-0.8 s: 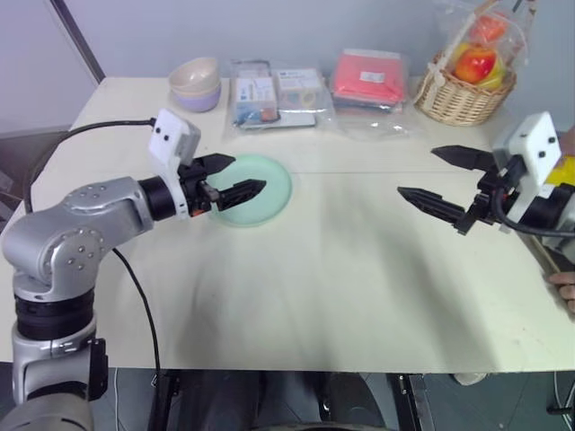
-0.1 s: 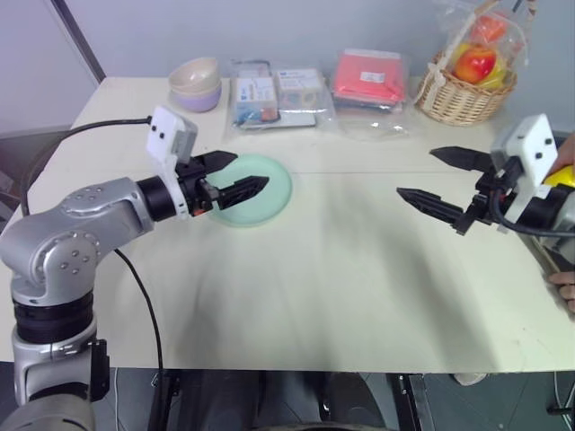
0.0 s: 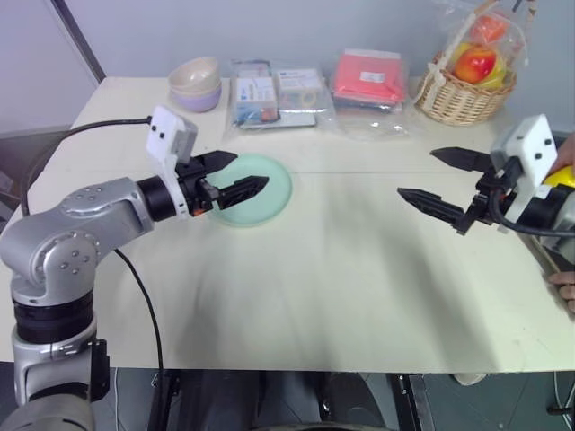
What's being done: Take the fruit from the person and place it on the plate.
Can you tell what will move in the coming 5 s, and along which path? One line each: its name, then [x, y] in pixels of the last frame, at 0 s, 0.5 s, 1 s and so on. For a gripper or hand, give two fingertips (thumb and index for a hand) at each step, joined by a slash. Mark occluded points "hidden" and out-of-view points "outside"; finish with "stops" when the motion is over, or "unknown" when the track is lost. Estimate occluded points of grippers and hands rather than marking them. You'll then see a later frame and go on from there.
yellow pear: [563, 182] [560, 181] [413, 107] [349, 85] [349, 79] [347, 74] [345, 65] [317, 95] [270, 152] [245, 186] [241, 194]
mint green plate: [248, 189] [248, 189] [248, 189] [248, 189] [248, 189] [246, 189] [245, 189] [241, 190] [239, 190] [237, 194] [236, 196]
left gripper: [239, 155]/[270, 179] [239, 153]/[270, 177] [239, 153]/[270, 176] [243, 153]/[274, 175] [241, 151]/[273, 173] [238, 148]/[271, 170] [236, 147]/[270, 169] [220, 149]/[256, 169] [190, 154]/[229, 171] [180, 160]/[222, 176] [187, 164]/[226, 181]
right gripper: [429, 153]/[397, 189] [429, 158]/[397, 195] [430, 160]/[399, 196] [413, 105]/[376, 119] [376, 104]/[342, 109] [349, 93]/[319, 97] [342, 85]/[315, 90] [316, 114]/[293, 120] [273, 161]/[254, 173] [257, 179]/[234, 198] [273, 171]/[245, 186]
hand on the left: [546, 174]/[553, 162] [552, 170]/[544, 162] [414, 91]/[394, 88] [342, 77]/[318, 81] [342, 72]/[317, 74] [341, 68]/[314, 70] [345, 42]/[309, 43] [422, 108]/[400, 102] [470, 163]/[462, 154] stops
hand on the right: [572, 267]/[548, 278] [572, 267]/[549, 278] [572, 267]/[548, 278] outside [572, 267]/[549, 278] [572, 266]/[547, 277] [571, 265]/[545, 276] [570, 261]/[541, 272] stops

